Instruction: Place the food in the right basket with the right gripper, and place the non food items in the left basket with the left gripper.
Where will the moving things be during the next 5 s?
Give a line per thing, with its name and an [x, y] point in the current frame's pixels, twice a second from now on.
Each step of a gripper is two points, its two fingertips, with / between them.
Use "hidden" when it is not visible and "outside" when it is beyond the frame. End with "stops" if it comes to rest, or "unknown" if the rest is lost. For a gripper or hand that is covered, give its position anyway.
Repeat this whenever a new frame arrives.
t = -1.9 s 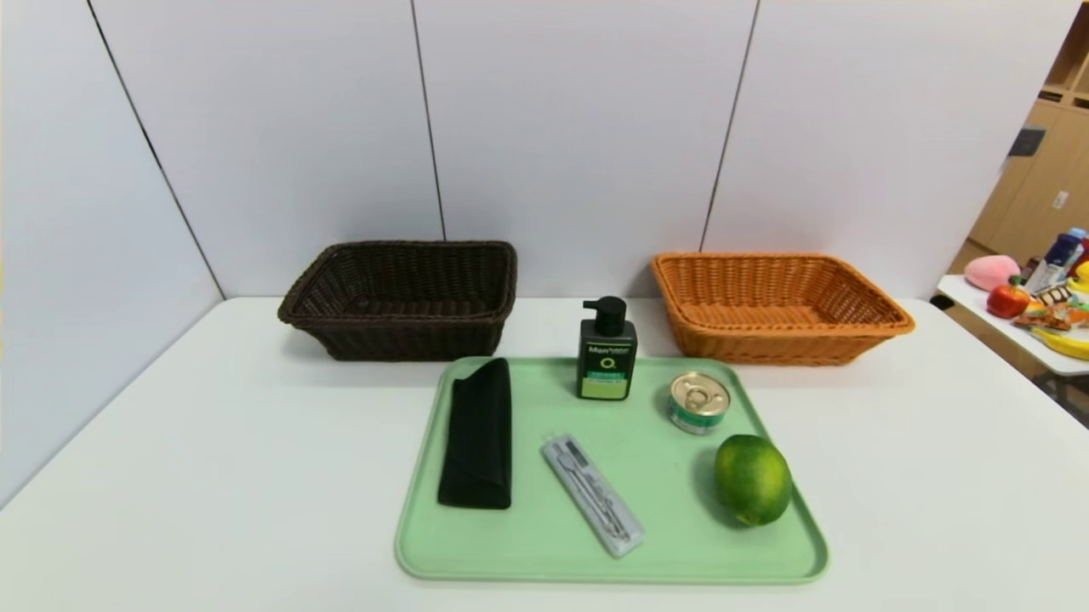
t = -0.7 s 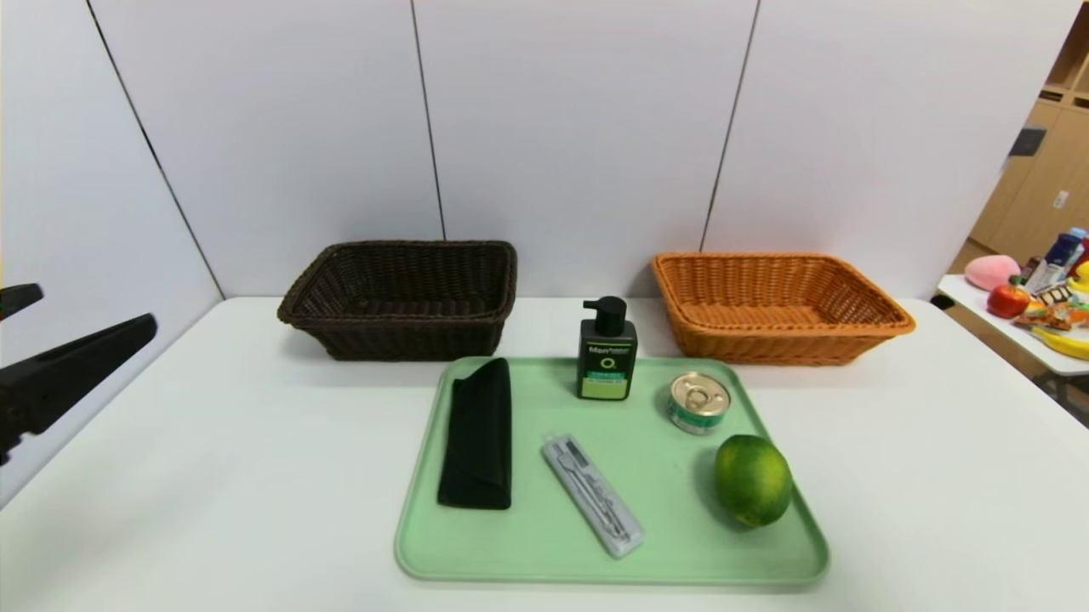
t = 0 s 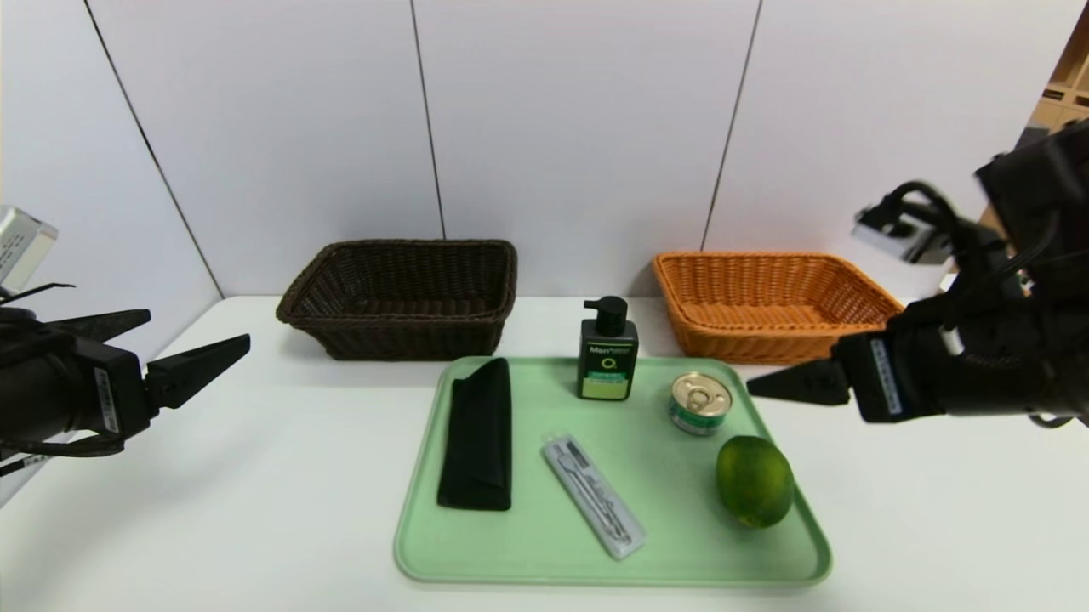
green lime: [752, 479] [752, 479] [752, 479] [755, 479] [773, 459] [812, 334] [834, 251] [814, 281] [804, 303] stops
robot's left gripper: [139, 326]/[234, 347] [131, 344]/[228, 366] [125, 353]/[223, 374] [123, 347]/[221, 367] [117, 348]/[217, 367] [112, 354]/[212, 371] [111, 358]/[211, 373] [112, 362]/[212, 377] [115, 367]/[215, 382] [117, 378]/[216, 392] [112, 393]/[211, 407]
robot's right gripper: [755, 393]/[840, 377] [735, 465]/[819, 440] [708, 464]/[787, 441] [718, 475]/[765, 457] [724, 436]/[770, 419] [812, 207]/[863, 203] [800, 243]/[843, 242] [791, 272]/[830, 270] [778, 285]/[830, 283] [768, 229]/[832, 226] [710, 281]/[782, 268]

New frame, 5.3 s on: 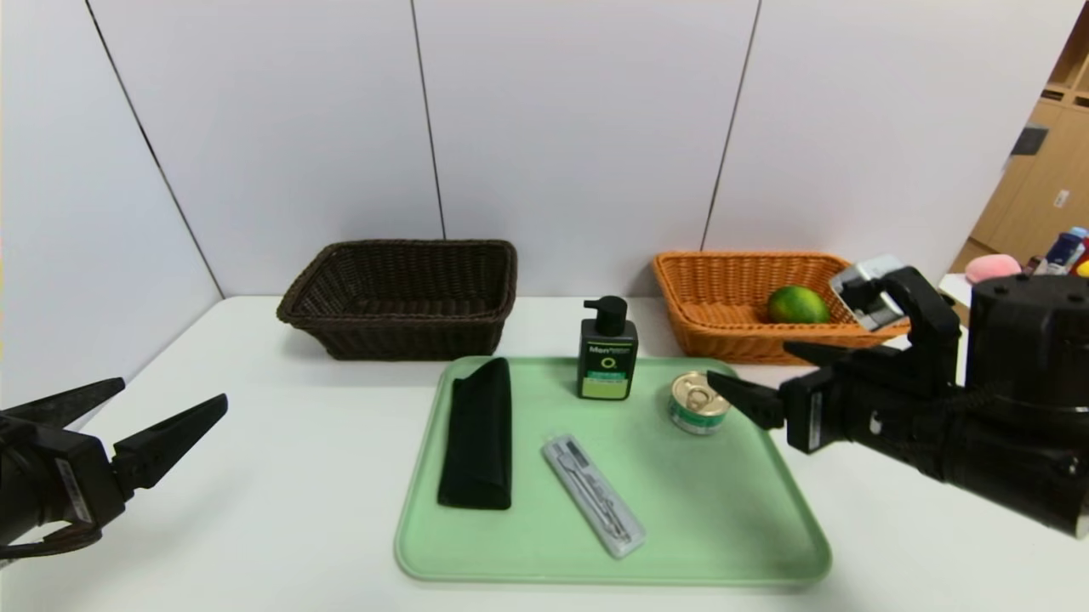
small tin can: [699, 403] [699, 403] [699, 403] [699, 403] [699, 403] [702, 397] [742, 311] [781, 225] [796, 202] [775, 270] [755, 292]
robot's left gripper: [110, 396]/[209, 409] [109, 407]/[208, 419] [102, 408]/[202, 421] [94, 409]/[195, 423] [93, 409]/[194, 423] [94, 409]/[195, 423] [96, 411]/[196, 424] [96, 411]/[196, 424] [97, 415]/[197, 427] [104, 410]/[202, 423] [108, 411]/[206, 423]
robot's right gripper: [724, 381]/[800, 352] [706, 421]/[777, 388] [682, 444]/[749, 414] [669, 427]/[733, 403] [668, 414]/[720, 398] [677, 417]/[712, 405] [704, 389]/[743, 376] [748, 250]/[793, 242] [777, 176]/[818, 180] [757, 271]/[797, 272] [737, 292]/[779, 290]

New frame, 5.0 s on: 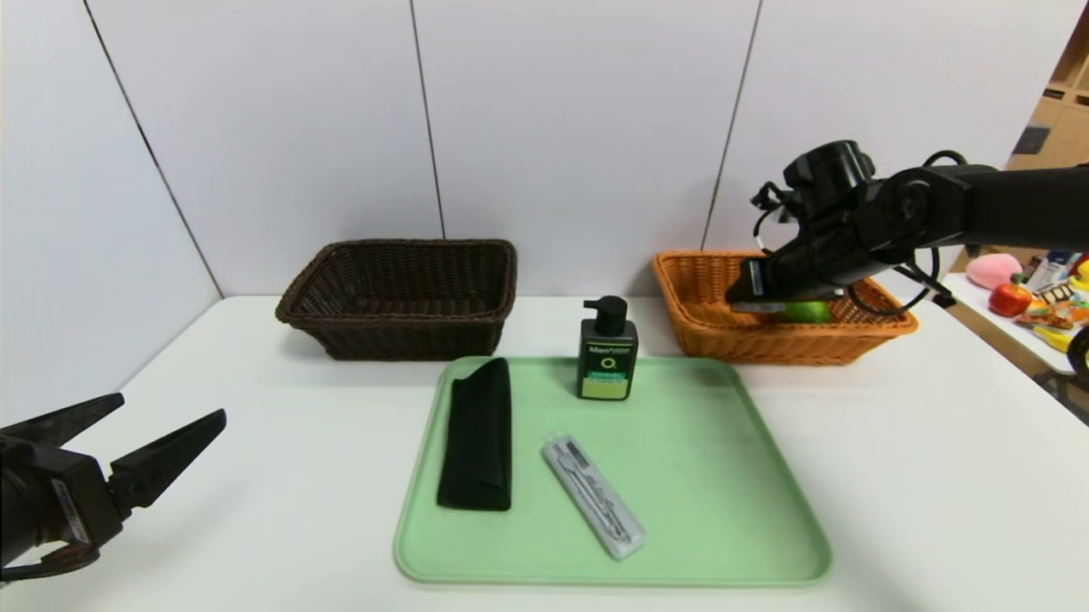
small tin can: [755, 292] [734, 303] [730, 306] [730, 306] [730, 306] [730, 306] [730, 306] [730, 306] hidden hidden hidden
black pump bottle: [606, 352] [606, 352] [606, 352] [606, 352] [606, 352] [606, 352] [606, 352] [605, 349] [590, 312] [575, 275] [548, 220]
robot's right gripper: [737, 292]/[779, 290] [730, 289]/[788, 286] [697, 239]/[765, 235] [636, 279]/[696, 258] [612, 345]/[657, 308] [607, 341]/[651, 308] [594, 339]/[636, 309] [575, 352]/[617, 320] [584, 343]/[604, 328] [573, 331]/[588, 318] [522, 168]/[546, 159]

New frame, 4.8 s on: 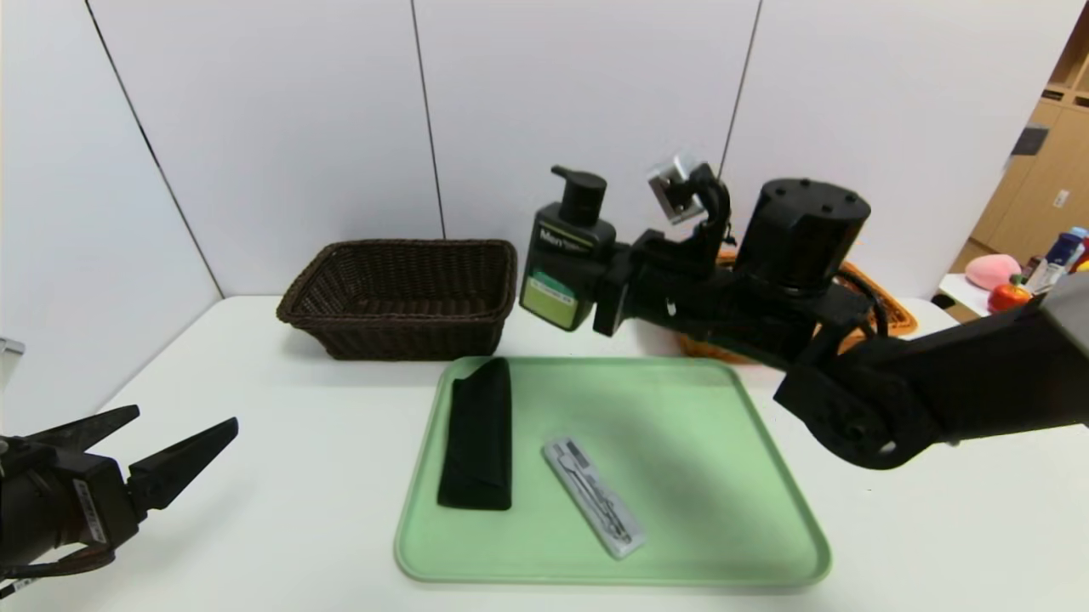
black pump bottle: [567, 253] [520, 169] [485, 223] [453, 270] [426, 302] stops
robot's left gripper: [124, 423]/[219, 431] [115, 436]/[212, 446] [102, 427]/[200, 439] [104, 426]/[202, 438] [102, 419]/[200, 431] [102, 420]/[200, 432] [103, 423]/[200, 435] [106, 418]/[203, 433] [230, 363]/[306, 394] [359, 329]/[432, 356] [413, 368]/[483, 395]
robot's right gripper: [541, 243]/[560, 231] [496, 153]/[520, 146] [463, 224]/[484, 216] [445, 243]/[474, 230] [438, 234]/[488, 213] [507, 149]/[573, 133] [553, 290]/[634, 266] [554, 411]/[637, 363] [598, 432]/[679, 382] [687, 388]/[772, 350] [865, 346]/[964, 320]

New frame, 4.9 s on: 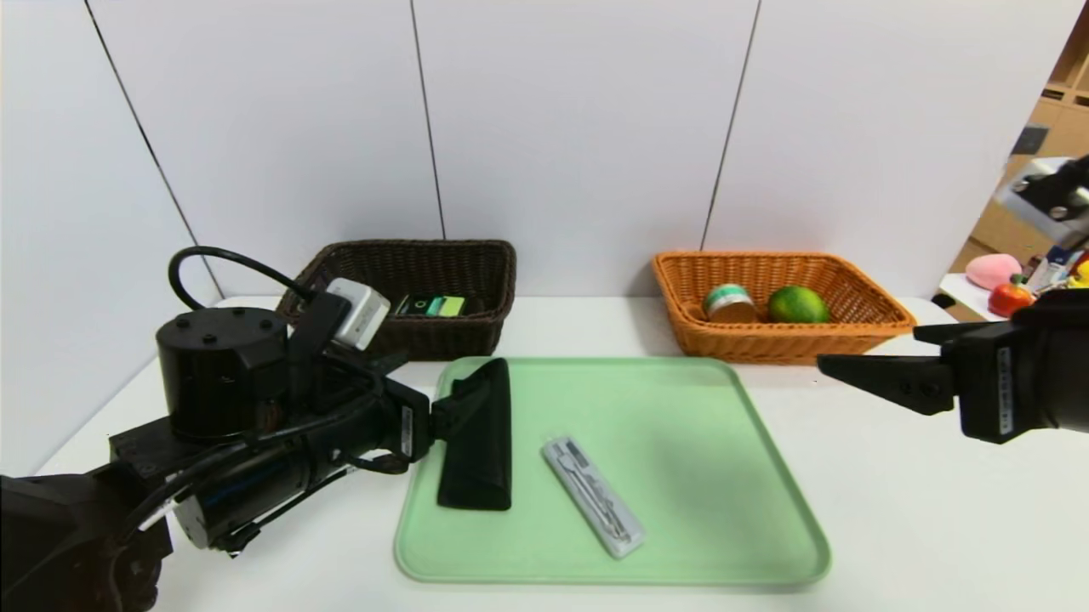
robot's left gripper: [410, 361]/[480, 389] [438, 380]/[506, 412] [448, 400]/[513, 436] [467, 396]/[502, 416] [492, 395]/[493, 396] [482, 365]/[484, 366] [476, 348]/[478, 349] [463, 346]/[508, 372] [450, 396]/[511, 441] [467, 408]/[530, 453] [457, 412]/[519, 456]
robot's right gripper: [841, 352]/[939, 325] [969, 357]/[1070, 334] [988, 354]/[1087, 330] [985, 354]/[1083, 331] [978, 361]/[1075, 336] [972, 371]/[1070, 345] [967, 384]/[1064, 358] [966, 390]/[1065, 364] [964, 399]/[1062, 372] [975, 394]/[1071, 365] [976, 397]/[1069, 367]

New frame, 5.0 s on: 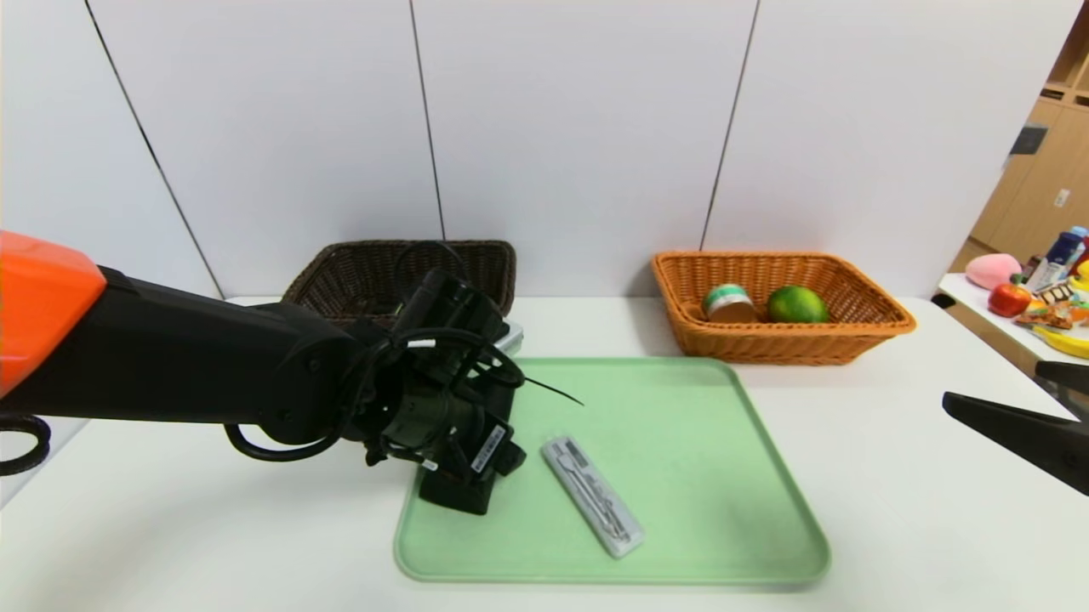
black glasses case: [470, 439] [486, 442] [500, 413] [466, 298] [389, 208] [361, 228] [360, 263] hidden hidden hidden hidden
robot's left gripper: [457, 412]/[519, 456] [471, 420]/[514, 449] [482, 421]/[500, 433] [477, 282]/[493, 288] [345, 199]/[361, 202] [341, 231]/[355, 233] [334, 248]/[372, 254] [368, 217]/[426, 226] [487, 334]/[565, 371] [498, 453]/[598, 488] [539, 469]/[640, 480]
robot's right gripper: [976, 397]/[1069, 367] [974, 400]/[1067, 369] [970, 404]/[1063, 372] [963, 416]/[1056, 381] [953, 433]/[1047, 395] [954, 433]/[1048, 395] [958, 431]/[1052, 394] [958, 431]/[1052, 395] [962, 431]/[1057, 395] [984, 443]/[1078, 404] [1006, 475]/outside

